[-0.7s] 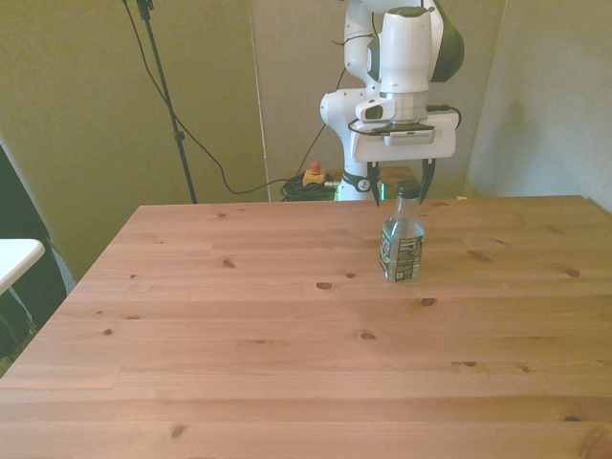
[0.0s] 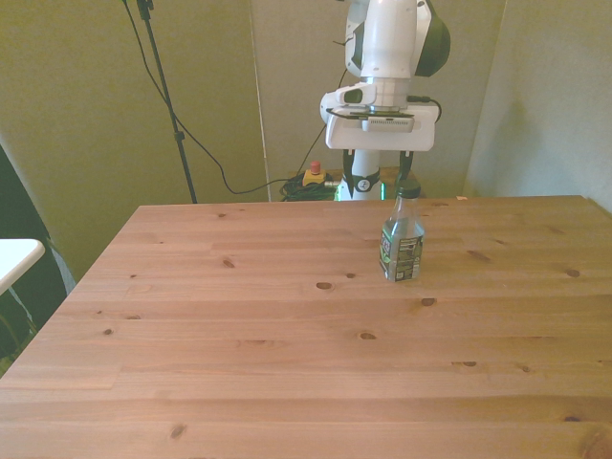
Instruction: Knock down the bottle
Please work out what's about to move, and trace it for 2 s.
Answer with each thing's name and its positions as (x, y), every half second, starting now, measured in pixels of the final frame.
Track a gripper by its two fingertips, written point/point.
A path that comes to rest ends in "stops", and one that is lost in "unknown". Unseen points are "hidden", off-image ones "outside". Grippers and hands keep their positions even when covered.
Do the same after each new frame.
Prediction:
clear plastic bottle with black cap: (402, 238) (402, 238) (402, 238) (409, 245) (416, 252)
gripper: (353, 193)/(393, 193) (365, 188)/(400, 188) (378, 191)/(395, 192) (393, 195)/(394, 195) (414, 222)/(414, 222)

